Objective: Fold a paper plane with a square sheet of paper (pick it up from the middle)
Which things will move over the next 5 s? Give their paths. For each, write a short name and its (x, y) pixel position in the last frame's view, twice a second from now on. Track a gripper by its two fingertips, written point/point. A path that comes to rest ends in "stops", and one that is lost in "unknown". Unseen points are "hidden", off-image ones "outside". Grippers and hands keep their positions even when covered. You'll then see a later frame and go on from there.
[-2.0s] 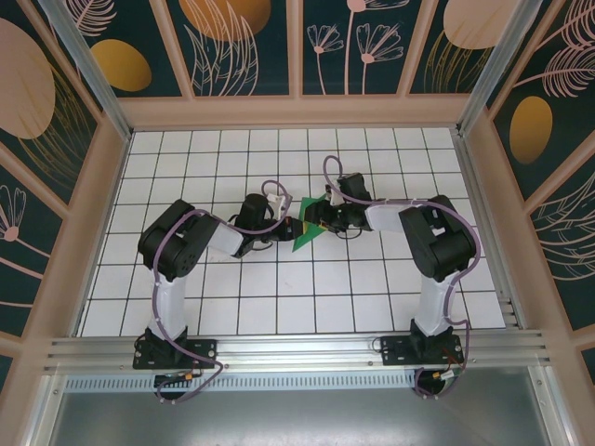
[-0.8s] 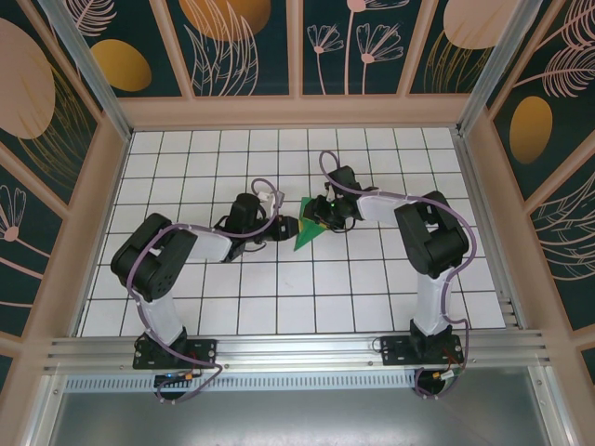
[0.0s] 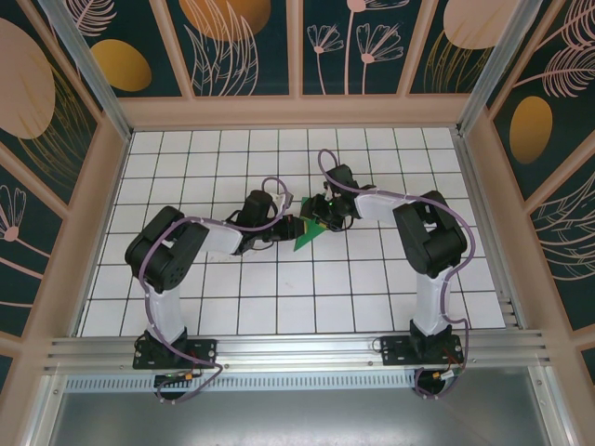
robot's right gripper: (305, 216)/(318, 223) (305, 216)/(318, 223) (309, 218)/(318, 223) (310, 219)/(318, 223) (309, 220)/(318, 224) (310, 220)/(318, 224) (310, 220)/(318, 224) (310, 220)/(318, 224) (309, 217)/(317, 221) (312, 206)/(314, 207) (310, 217)/(310, 217)

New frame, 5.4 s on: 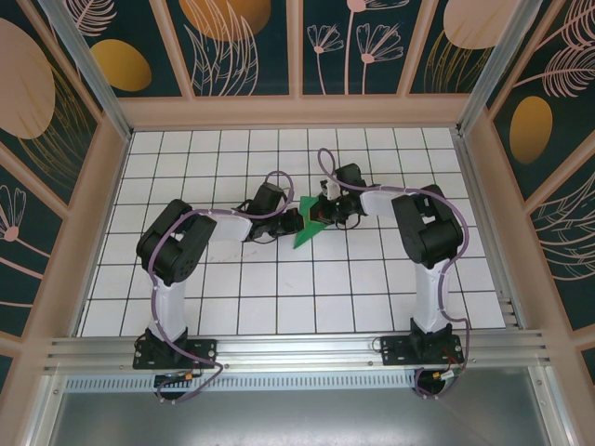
robot's left gripper: (301, 225)/(302, 224) (301, 224)/(302, 224) (301, 224)/(302, 224) (301, 224)/(301, 224) (301, 224)/(302, 224) (301, 224)/(302, 224) (301, 224)/(302, 224) (301, 224)/(302, 224) (301, 221)/(303, 221) (305, 214)/(306, 213) (306, 226)/(308, 226)
robot's right gripper: (310, 218)/(310, 218) (314, 213)/(314, 214) (310, 211)/(310, 211) (313, 206)/(313, 206) (325, 189)/(325, 189) (312, 200)/(312, 201) (326, 185)/(326, 185) (308, 213)/(308, 213) stops

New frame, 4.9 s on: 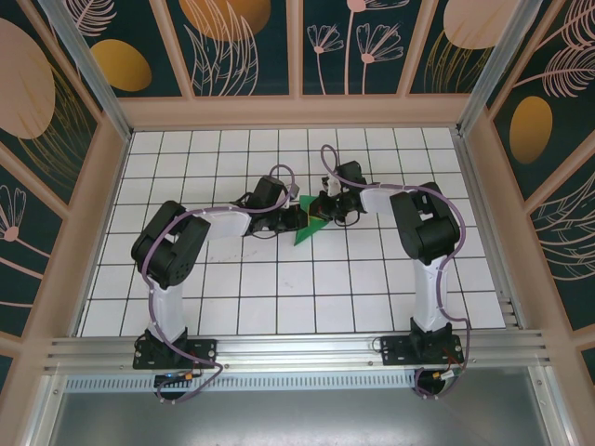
robot's left gripper: (306, 223)/(308, 222) (304, 232)/(306, 232) (303, 234)/(304, 234) (302, 234)/(303, 234) (302, 239)/(304, 239) (301, 241)/(302, 240) (298, 245)/(299, 245) (291, 247)/(292, 247) (302, 228)/(303, 228) (299, 238)/(300, 238) (299, 238)/(300, 238)
robot's right gripper: (309, 215)/(309, 215) (309, 215)/(309, 215) (309, 215)/(309, 215) (309, 215)/(309, 215) (309, 215)/(309, 215) (309, 215)/(309, 215) (309, 215)/(309, 215) (309, 215)/(309, 215) (309, 215)/(309, 215) (309, 214)/(309, 214) (305, 226)/(305, 226)

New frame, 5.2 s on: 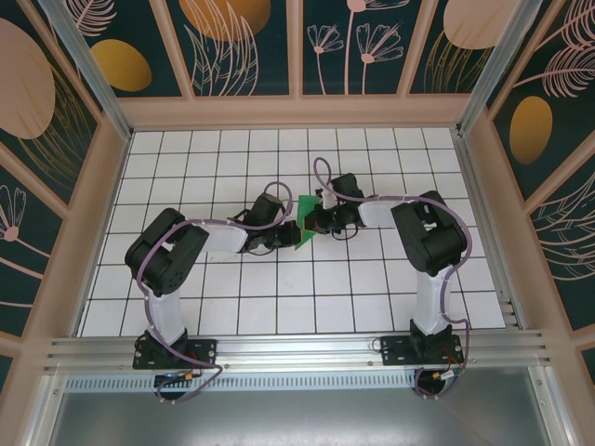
robot's left gripper: (299, 238)/(300, 238) (299, 238)/(299, 238) (299, 238)/(299, 238) (299, 238)/(299, 238) (298, 239)/(299, 239) (298, 240)/(298, 240) (298, 239)/(298, 239) (305, 219)/(307, 219) (304, 229)/(304, 229) (301, 242)/(301, 242) (299, 248)/(299, 248)
robot's right gripper: (304, 227)/(304, 227) (303, 228)/(303, 228) (305, 218)/(305, 218) (308, 201)/(308, 201) (321, 183)/(321, 184) (304, 199)/(304, 199) (305, 209)/(305, 209) stops

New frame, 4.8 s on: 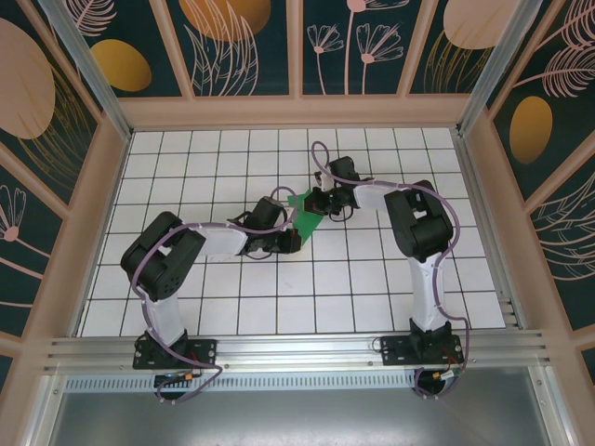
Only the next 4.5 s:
green folded paper: (306, 215) (306, 215) (306, 215) (306, 215) (305, 215) (302, 197) (298, 180) (296, 178) (294, 178) (291, 183)
robot's left gripper: (300, 245)/(300, 246) (295, 249)/(296, 249) (277, 223)/(288, 221) (268, 222)/(284, 217) (263, 222)/(281, 216) (255, 220)/(280, 210) (273, 207)/(290, 196) (285, 192)/(291, 186) (287, 196)/(293, 190) (289, 195)/(290, 194)
robot's right gripper: (304, 209)/(305, 209) (304, 209)/(305, 209) (305, 197)/(312, 200) (306, 202)/(315, 206) (301, 206)/(307, 210) (300, 207)/(300, 207) (298, 171)/(298, 171) (296, 169)/(296, 169) (295, 170)/(295, 170) (296, 172)/(298, 177)

